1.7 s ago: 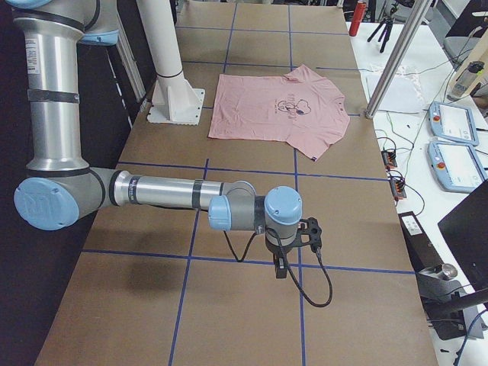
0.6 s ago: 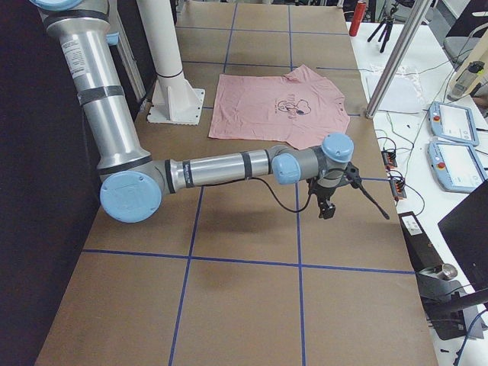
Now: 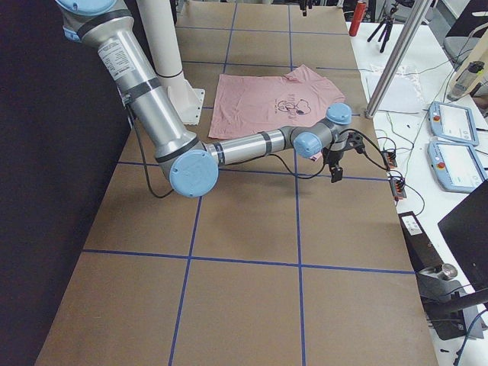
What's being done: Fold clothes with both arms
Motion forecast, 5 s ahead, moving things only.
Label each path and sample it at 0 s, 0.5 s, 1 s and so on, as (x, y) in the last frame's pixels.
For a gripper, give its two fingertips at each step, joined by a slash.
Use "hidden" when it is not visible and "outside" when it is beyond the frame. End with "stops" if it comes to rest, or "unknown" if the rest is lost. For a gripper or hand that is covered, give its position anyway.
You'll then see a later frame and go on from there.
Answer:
robot's left gripper: (309, 12)/(304, 18) (311, 15)/(308, 22) (313, 15)/(310, 22) (313, 15)/(310, 22) (313, 15)/(310, 22) (313, 15)/(310, 22) (313, 16)/(310, 22) (313, 16)/(309, 22) (313, 16)/(309, 22) (313, 16)/(310, 23) (312, 27)/(311, 34)
robot's right gripper: (325, 165)/(333, 181) (321, 150)/(324, 166) (317, 149)/(319, 164) (314, 150)/(317, 164) (313, 154)/(315, 163) (315, 155)/(315, 155) (317, 136)/(317, 137) (318, 119)/(318, 119) (321, 114)/(321, 115) (319, 110)/(321, 117) (314, 101)/(315, 114)

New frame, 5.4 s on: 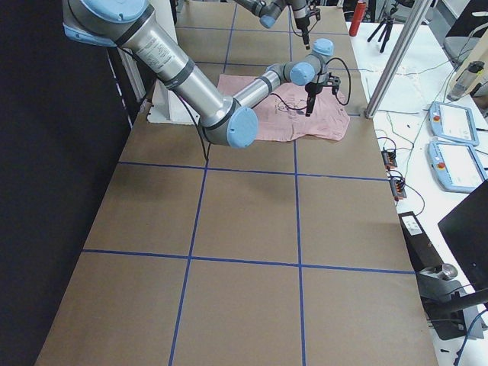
robot's left gripper: (307, 45)/(307, 52) (303, 60)/(304, 68) (302, 64)/(302, 71) (302, 66)/(302, 71) (303, 69)/(303, 69) (304, 75)/(304, 75) (308, 90)/(308, 90) (307, 92)/(307, 93) (303, 90)/(306, 93) (287, 76)/(291, 82) (272, 58)/(273, 64)
robot's right gripper: (308, 104)/(307, 117) (305, 110)/(303, 123) (305, 110)/(303, 124) (305, 109)/(303, 123) (304, 110)/(302, 123) (304, 111)/(302, 124) (304, 114)/(302, 129) (304, 115)/(302, 129) (303, 113)/(301, 127) (283, 116)/(280, 131) (245, 121)/(240, 135)

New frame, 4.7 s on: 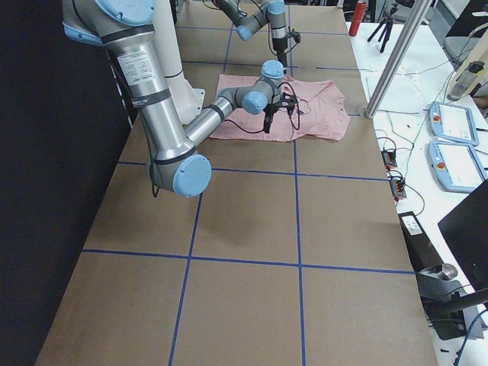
robot's left gripper: (282, 70)/(284, 76) (270, 56)/(271, 62) (269, 54)/(270, 61) (269, 54)/(270, 60) (269, 54)/(270, 60) (269, 54)/(271, 61) (267, 55)/(268, 62) (243, 64)/(246, 71) (226, 71)/(231, 79) (224, 71)/(228, 80) (222, 72)/(227, 80)
robot's right gripper: (272, 117)/(268, 132) (236, 121)/(230, 135) (218, 122)/(212, 135) (215, 129)/(210, 141) (214, 130)/(209, 140) (212, 134)/(211, 136) (214, 130)/(214, 130) (215, 126)/(215, 127) stops

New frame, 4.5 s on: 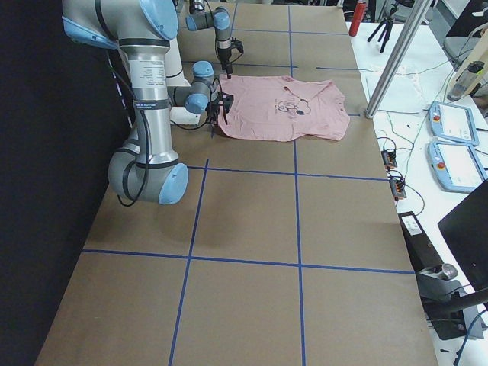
pink T-shirt: (281, 108) (281, 108) (281, 108) (280, 108) (273, 105) (261, 108) (260, 110) (271, 110) (280, 110) stops
robot's left gripper: (224, 71)/(228, 80) (222, 72)/(227, 80) (223, 76)/(225, 80) (222, 75)/(222, 75) (217, 67)/(217, 67) (210, 59)/(210, 59) (213, 58)/(213, 58) (245, 58)/(245, 58) (276, 61)/(276, 61) (292, 71)/(292, 71) (298, 75)/(298, 75)
robot's right gripper: (216, 125)/(216, 125) (216, 125)/(216, 125) (217, 125)/(216, 126) (216, 125)/(216, 125) (208, 124)/(207, 124) (188, 119)/(188, 120) (207, 116)/(207, 117) (254, 114)/(254, 114) (296, 119)/(296, 120) (313, 132)/(313, 132) (315, 134)/(315, 135)

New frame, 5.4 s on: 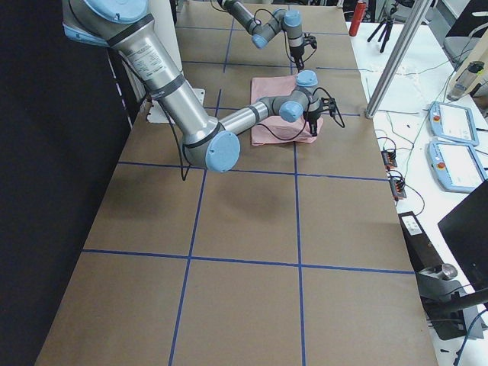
pink T-shirt: (285, 111) (285, 111) (285, 111) (285, 111) (286, 111) (285, 112) (265, 121) (245, 130) (238, 132) (235, 133) (233, 134)
robot's left gripper: (299, 76)/(299, 76) (299, 75)/(301, 77) (298, 68)/(302, 75) (295, 65)/(300, 72) (294, 65)/(299, 71) (293, 65)/(298, 72) (292, 65)/(297, 71) (289, 66)/(294, 73) (283, 70)/(287, 76) (249, 84)/(256, 91) (229, 87)/(236, 95)
robot's right gripper: (315, 136)/(315, 136) (314, 133)/(314, 137) (297, 125)/(296, 141) (266, 131)/(261, 146) (257, 135)/(253, 146) (256, 141)/(256, 143) (245, 145)/(245, 145) (199, 147)/(199, 147) (182, 140)/(179, 146) (217, 115)/(209, 130) (235, 107)/(229, 123)

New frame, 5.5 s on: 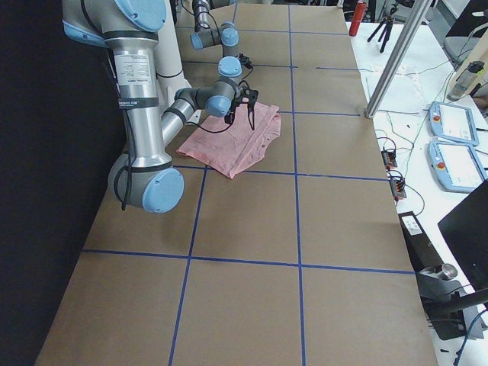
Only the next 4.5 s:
pink T-shirt: (233, 134) (233, 134) (233, 134) (234, 134) (239, 131) (254, 121) (270, 112) (274, 112) (276, 112) (279, 113)
robot's left gripper: (229, 90)/(236, 98) (231, 91)/(237, 98) (232, 92)/(237, 98) (235, 94)/(235, 95) (248, 88)/(248, 88) (274, 77)/(275, 77) (302, 81)/(302, 81) (319, 91)/(320, 92) (320, 89)/(325, 92) (296, 78)/(302, 84)
robot's right gripper: (237, 107)/(231, 123) (237, 107)/(231, 123) (237, 107)/(231, 123) (237, 107)/(231, 123) (237, 107)/(231, 123) (239, 108)/(233, 124) (243, 112)/(236, 128) (246, 112)/(239, 128) (250, 112)/(243, 128) (251, 113)/(245, 129)

